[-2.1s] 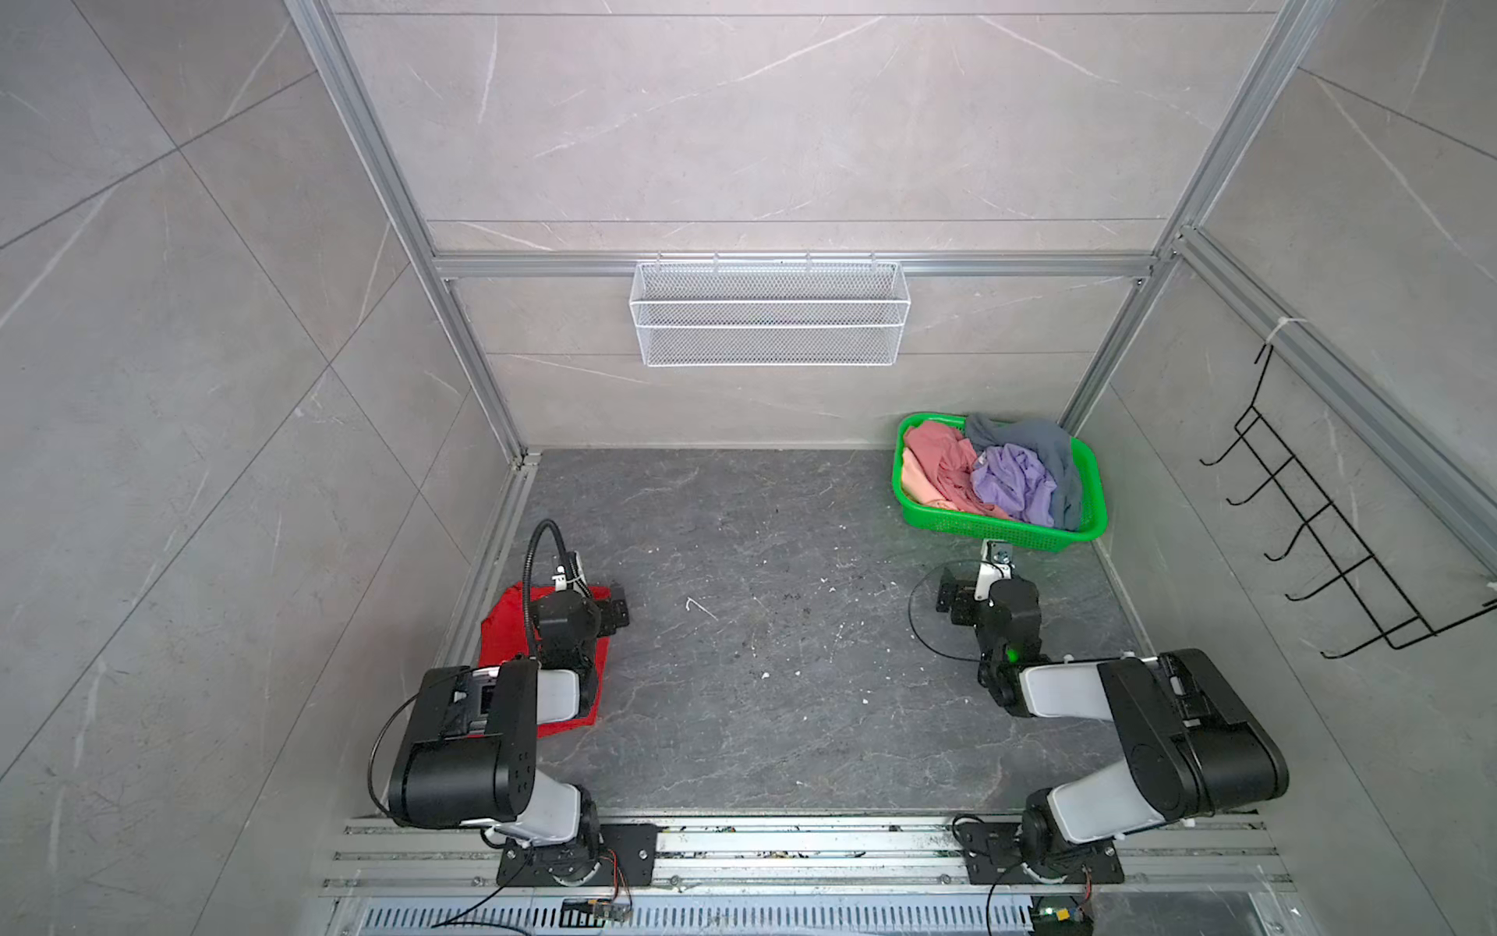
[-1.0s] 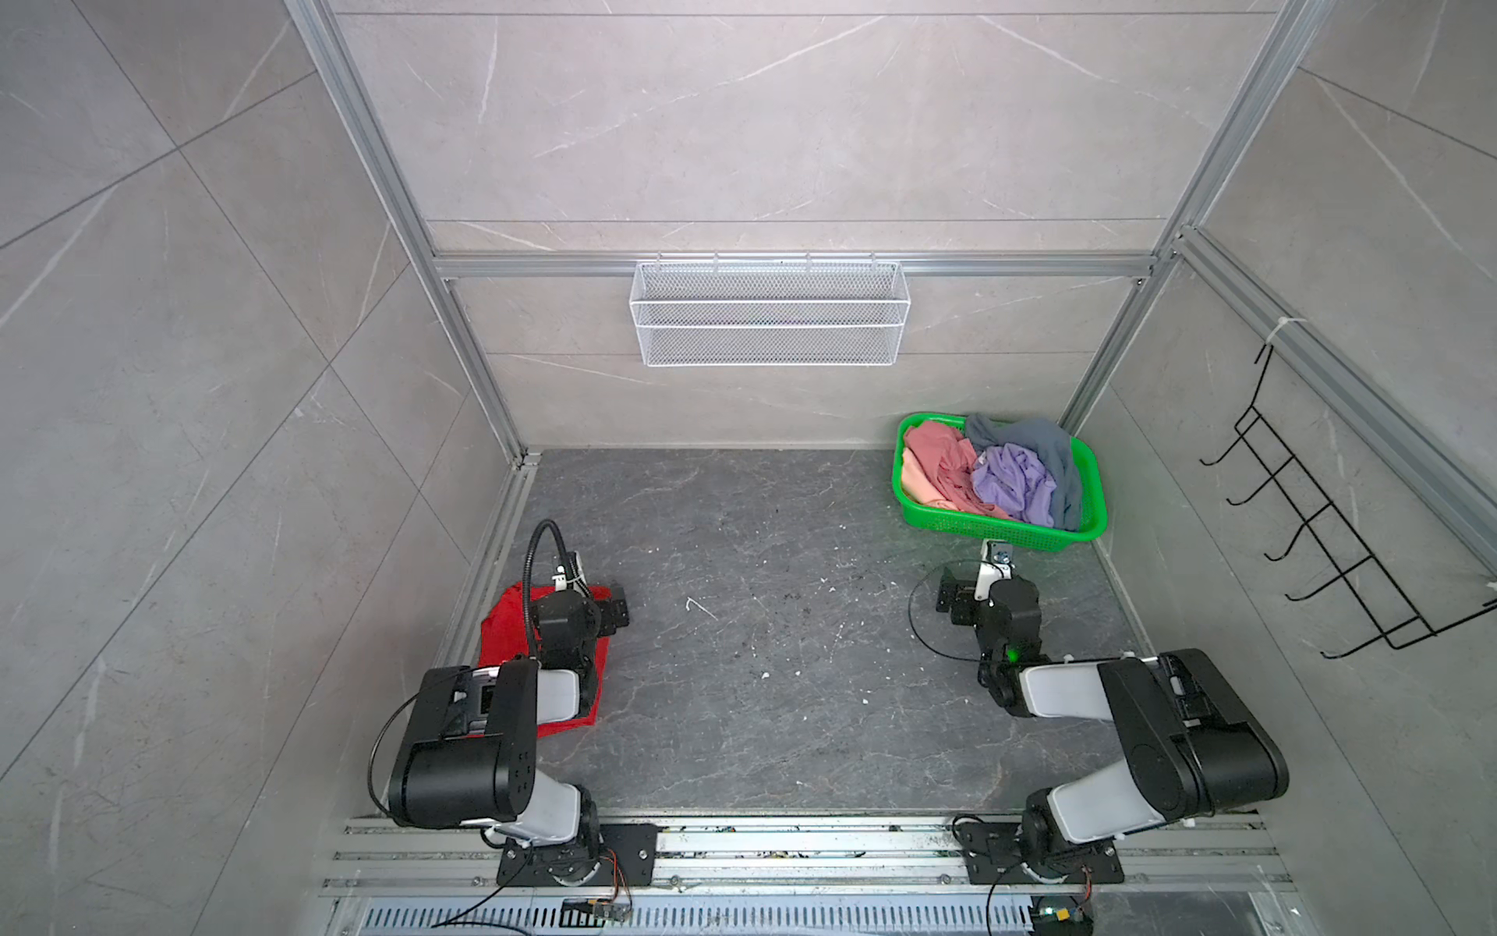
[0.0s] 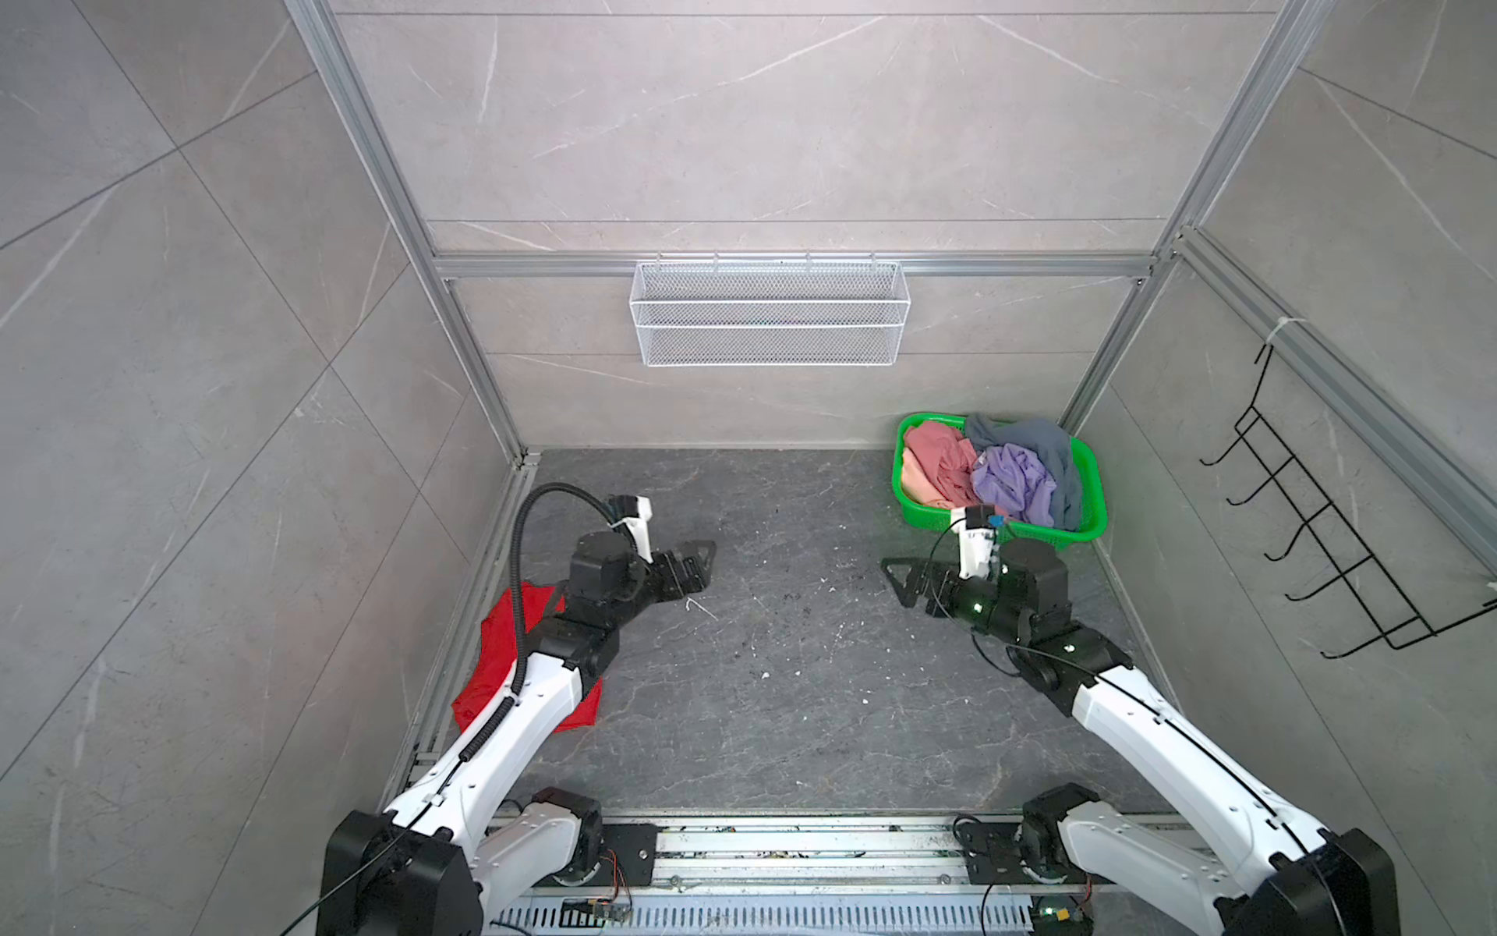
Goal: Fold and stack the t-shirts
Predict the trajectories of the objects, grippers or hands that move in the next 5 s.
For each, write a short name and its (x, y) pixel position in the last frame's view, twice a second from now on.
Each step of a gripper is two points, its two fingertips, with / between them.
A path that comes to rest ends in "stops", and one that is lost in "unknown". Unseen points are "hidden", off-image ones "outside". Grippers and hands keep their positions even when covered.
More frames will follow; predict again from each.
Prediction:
purple printed t-shirt: (1013, 482) (1013, 482) (1013, 482) (1013, 482) (1013, 482) (1013, 480) (1010, 466) (922, 421) (860, 541) (850, 571) (852, 574)
robot's left gripper: (665, 556)/(713, 545) (755, 662)/(801, 647) (756, 629)/(806, 617) (838, 522)/(890, 534) (897, 535)/(937, 549) (902, 541)/(940, 553) (887, 545)/(925, 554) (810, 519)/(854, 525) (742, 552)/(792, 557) (754, 585)/(800, 591) (837, 559)/(876, 575)
robot's right gripper: (884, 563)/(926, 566) (849, 659)/(883, 677) (830, 602)/(872, 621) (924, 449)/(975, 463) (960, 478)/(997, 488) (972, 469)/(974, 469) (1012, 391)/(1014, 392) (995, 249)/(997, 249) (903, 489)/(927, 494) (913, 545)/(944, 553) (908, 590)/(940, 602)

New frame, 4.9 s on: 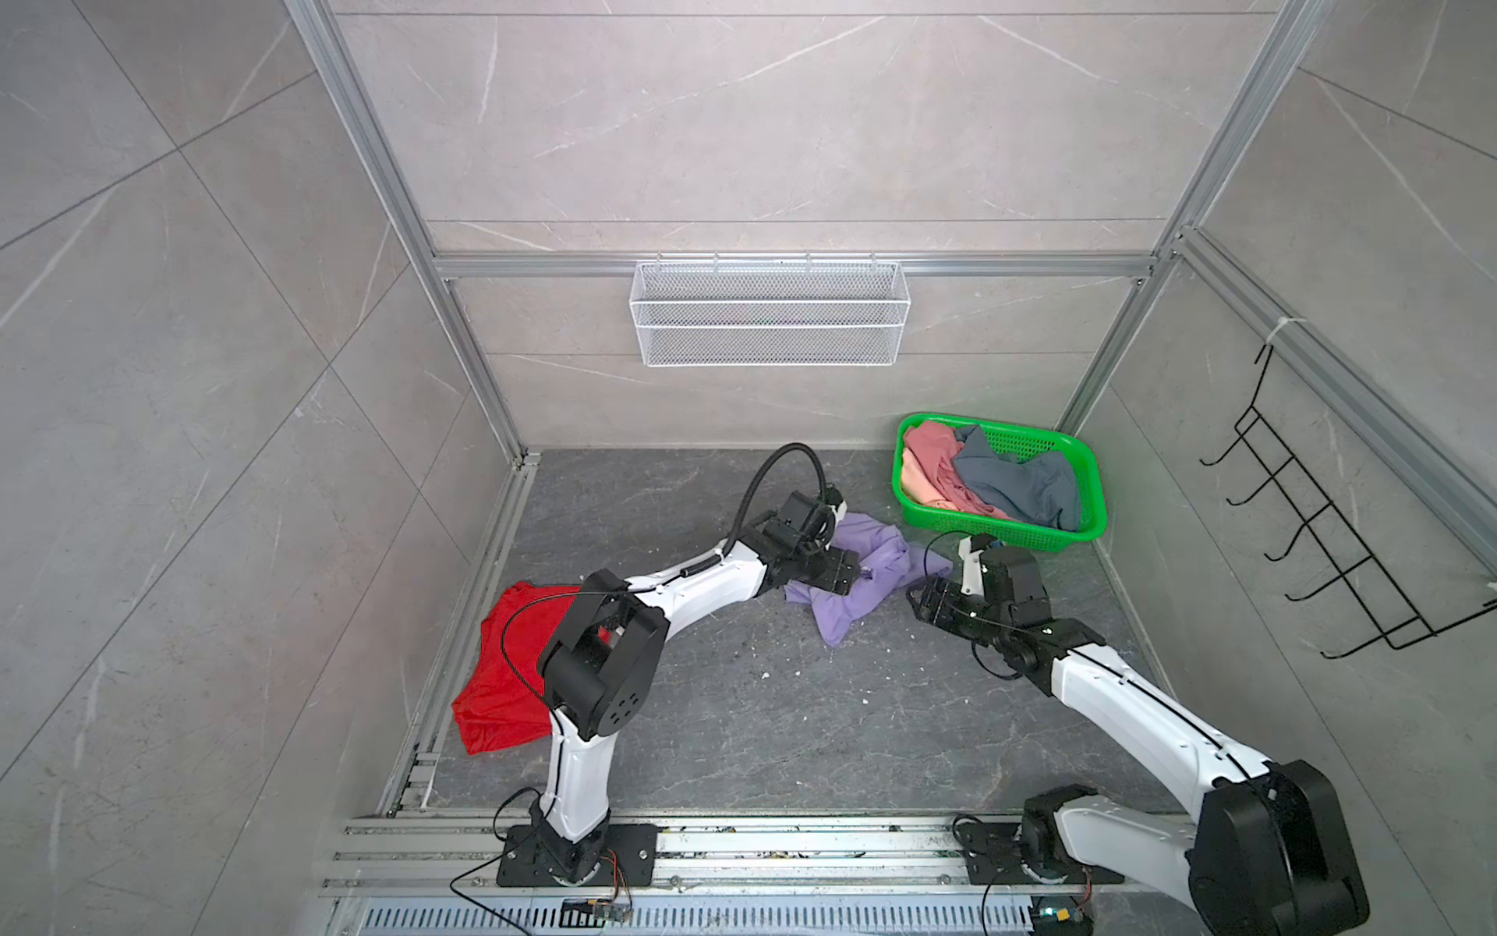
purple printed t-shirt: (851, 573) (854, 576) (856, 576) (832, 571) (822, 570) (823, 542) (804, 610) (800, 622) stops
robot's left gripper: (820, 561)/(860, 574) (870, 550)/(902, 566) (848, 555)/(850, 555) (777, 551)/(778, 551) (752, 536)/(753, 537) (632, 541)/(633, 541) (673, 545)/(682, 546) (637, 559)/(682, 554) (679, 660)/(716, 654) (702, 649)/(723, 643) (708, 643)/(717, 640)
robot's right gripper: (908, 591)/(940, 604) (919, 578)/(952, 593) (927, 574)/(957, 597) (904, 546)/(929, 567) (908, 545)/(909, 546) (1012, 489)/(1013, 490) (926, 508)/(932, 510) (903, 512)/(936, 521) (932, 615)/(971, 631) (930, 633)/(966, 652) (931, 632)/(951, 644)

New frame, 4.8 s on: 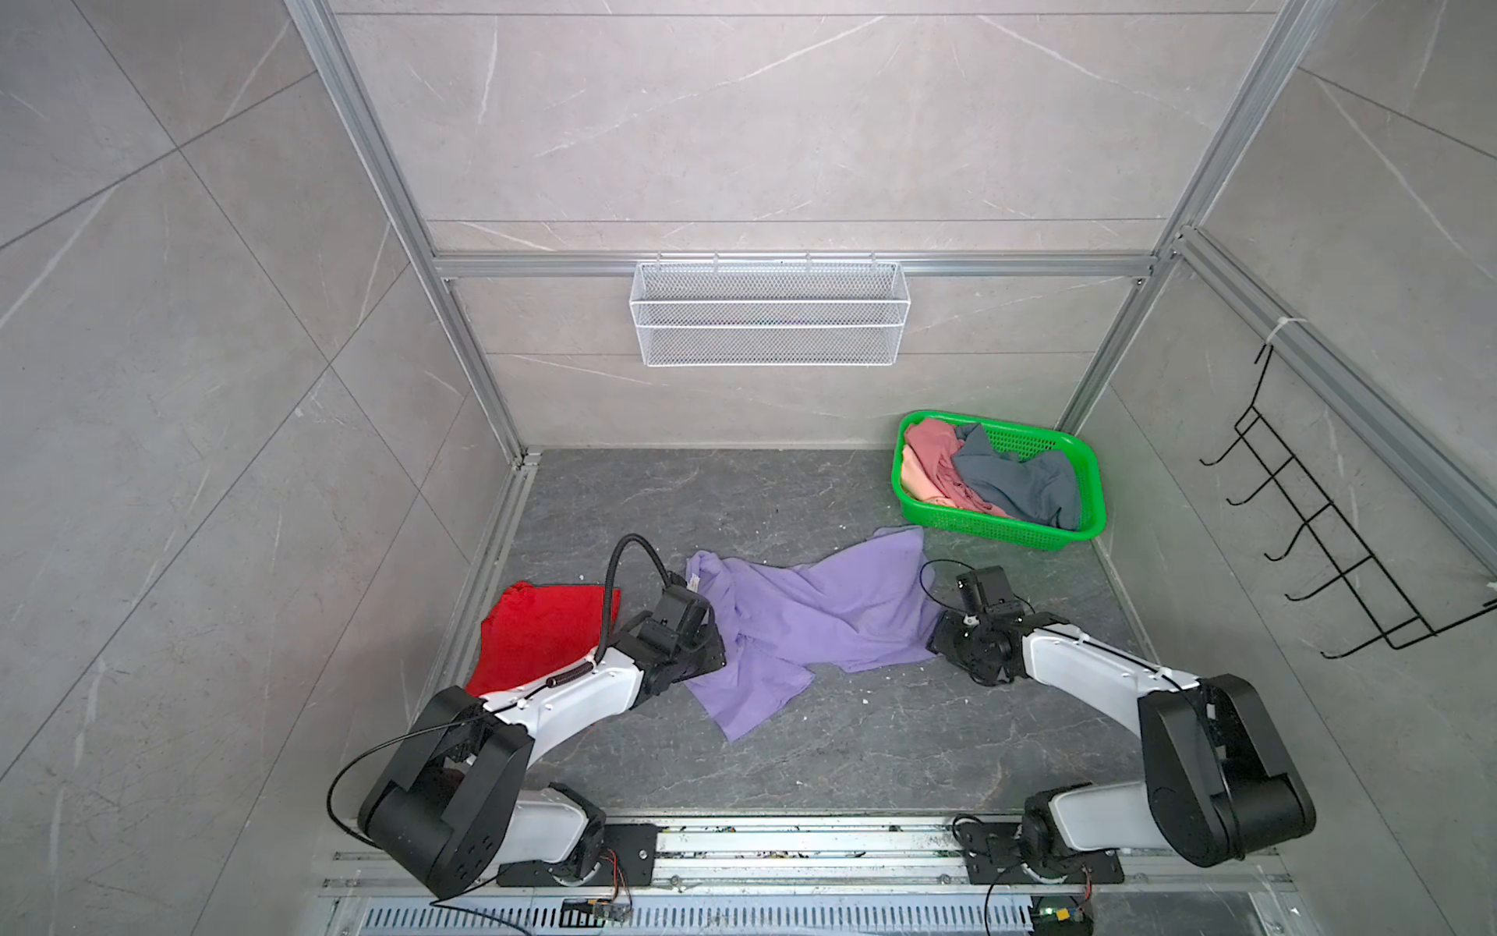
robot's left gripper: (707, 651)/(718, 647) (706, 626)/(712, 624) (692, 657)/(722, 651) (710, 661)/(724, 659) (714, 619)/(715, 619) (621, 524)/(623, 524) (493, 496)/(494, 497) (631, 480)/(632, 480) (614, 453)/(660, 449) (628, 560)/(672, 547) (661, 632)/(699, 612)
robot's right gripper: (931, 639)/(962, 657) (944, 636)/(946, 637) (970, 613)/(972, 614) (977, 614)/(979, 615) (988, 567)/(990, 568) (1094, 445)/(1096, 445) (1171, 406)/(1172, 406) (977, 434)/(979, 434) (893, 454)/(917, 462) (906, 507)/(931, 516) (884, 575)/(906, 587)

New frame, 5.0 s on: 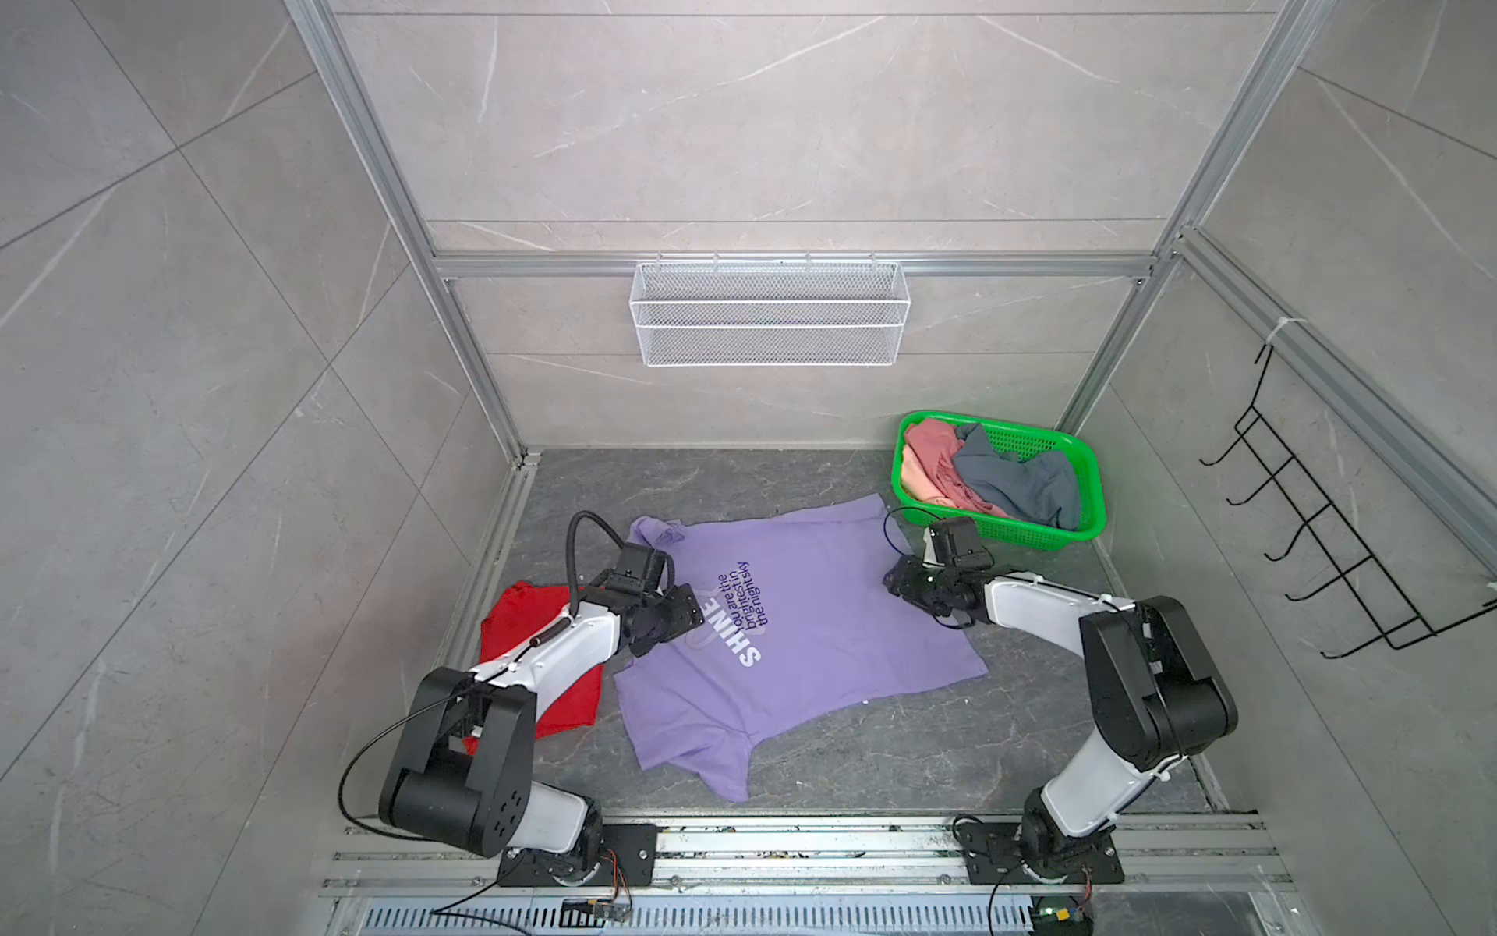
purple printed t-shirt: (786, 632) (807, 621) (807, 610) (807, 608) (807, 608) (807, 608) (807, 608) (807, 608) (815, 601) stops
robot's left gripper: (662, 633)/(700, 612) (699, 617)/(735, 599) (706, 580)/(744, 570) (641, 677)/(683, 662) (656, 693)/(672, 685) (708, 588)/(711, 587) (652, 670)/(682, 659) (642, 708)/(671, 695) (703, 612)/(704, 612) (712, 572)/(736, 567) (695, 609)/(717, 604)
robot's right gripper: (885, 578)/(907, 590) (915, 590)/(936, 607) (934, 593)/(955, 611) (970, 608)/(1001, 632) (973, 643)/(1007, 671) (976, 642)/(1008, 670) (978, 635)/(1011, 665) (980, 643)/(1018, 677) stops

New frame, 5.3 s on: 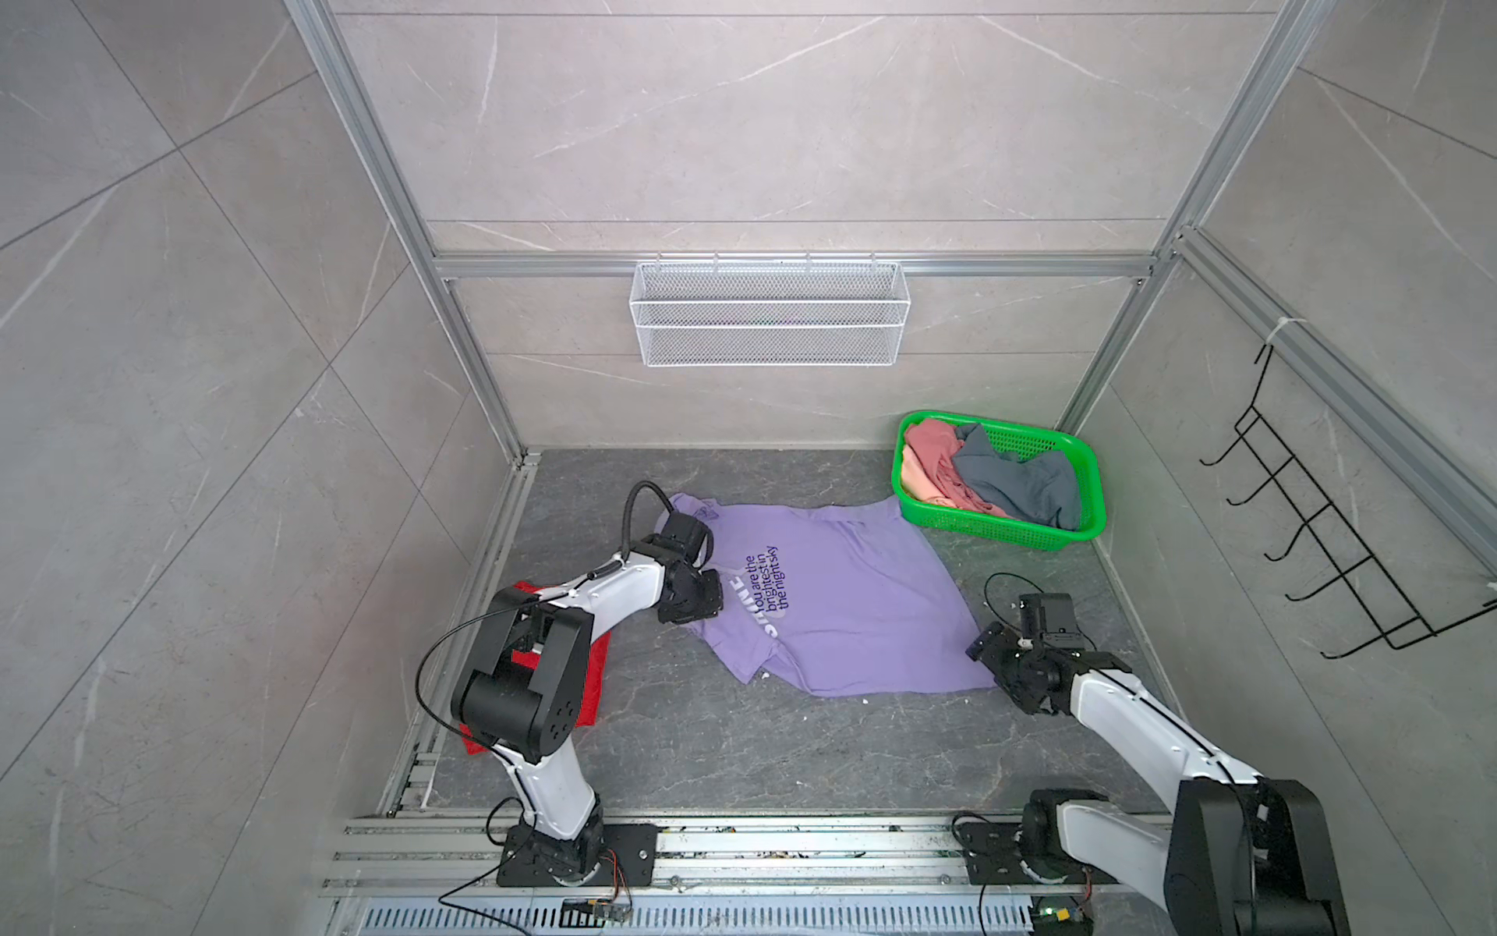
purple printed t-shirt: (819, 597) (816, 596) (814, 594) (826, 569) (811, 549) (768, 489) (767, 509) (763, 569) stops
robot's left gripper: (703, 611)/(717, 608) (713, 595)/(714, 595) (706, 575)/(707, 575) (610, 554)/(611, 554) (626, 437)/(628, 437) (591, 353)/(593, 352) (623, 604)/(627, 601) (604, 607)/(640, 587) (662, 561)/(695, 542) (682, 552)/(711, 534) (680, 551)/(709, 533)
robot's right gripper: (972, 647)/(1008, 682) (969, 641)/(996, 670) (977, 655)/(978, 656) (1043, 513)/(1044, 514) (967, 413)/(967, 414) (965, 333)/(966, 334) (934, 543)/(938, 545) (927, 539)/(951, 551) (851, 503)/(873, 513) (842, 482)/(865, 491) (879, 474)/(900, 485)

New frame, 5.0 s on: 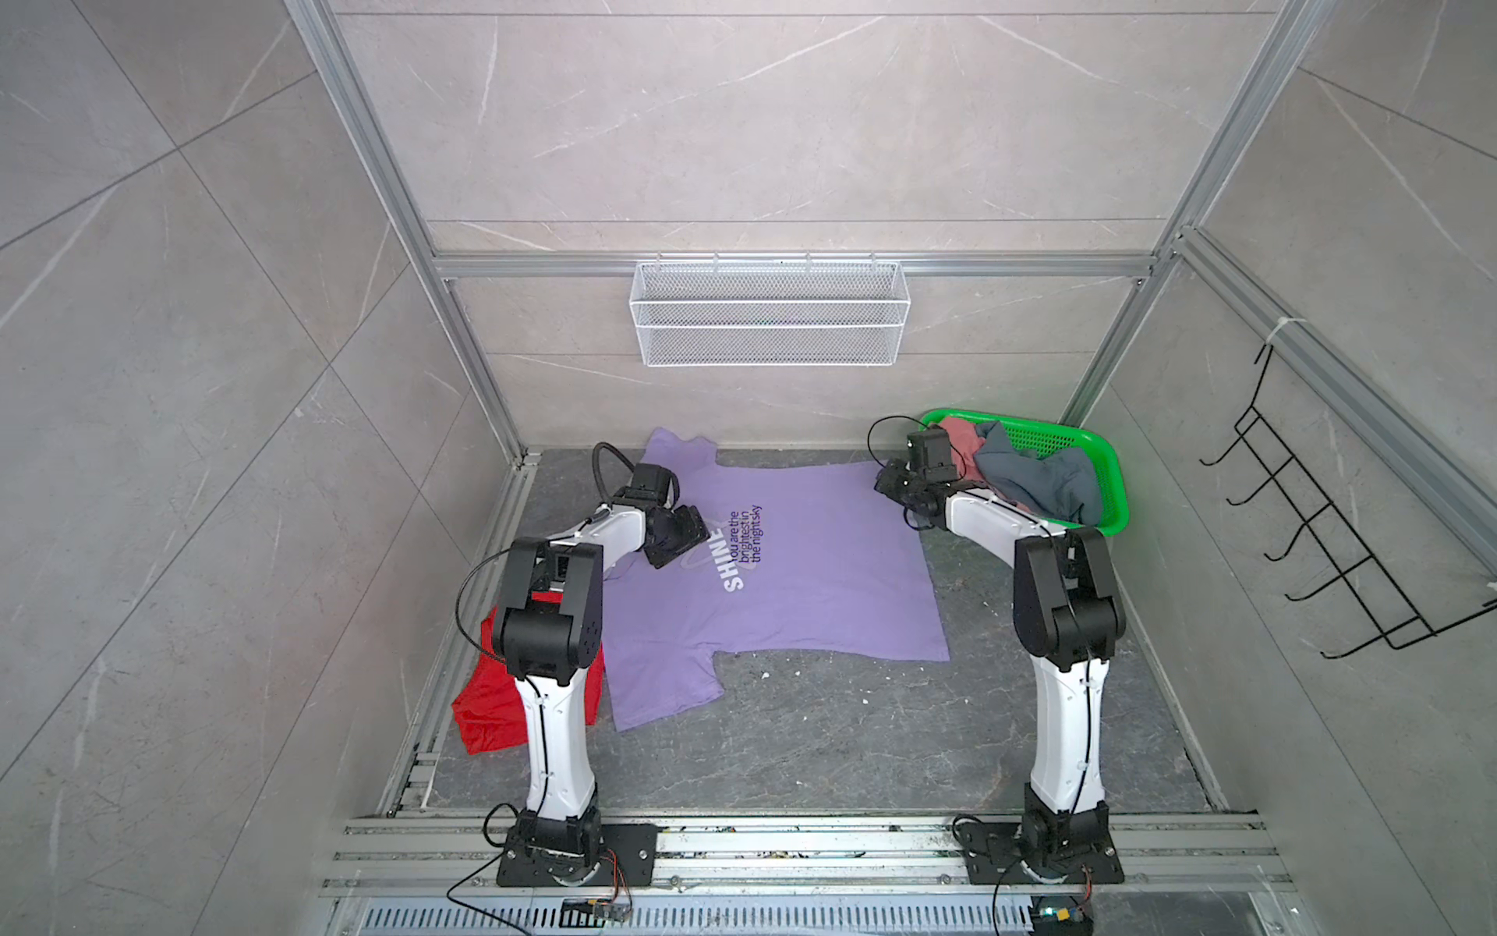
purple printed t-shirt: (763, 569) (763, 569) (765, 591) (768, 608) (770, 613) (770, 613) (770, 624) stops
robot's left gripper: (680, 551)/(709, 533) (679, 554)/(707, 535) (673, 590)/(701, 569) (669, 601)/(700, 582) (674, 518)/(703, 501) (667, 537)/(695, 520) (664, 572)/(692, 554) (649, 501)/(681, 488) (640, 503)/(672, 494) (645, 500)/(662, 495) (653, 499)/(655, 499)
robot's right gripper: (879, 474)/(900, 485) (839, 494)/(860, 505) (856, 547)/(878, 558) (866, 554)/(890, 564) (841, 479)/(864, 490) (842, 506)/(864, 517) (862, 545)/(886, 556) (872, 501)/(902, 512) (872, 493)/(908, 506) (883, 498)/(919, 511) (894, 507)/(928, 520)

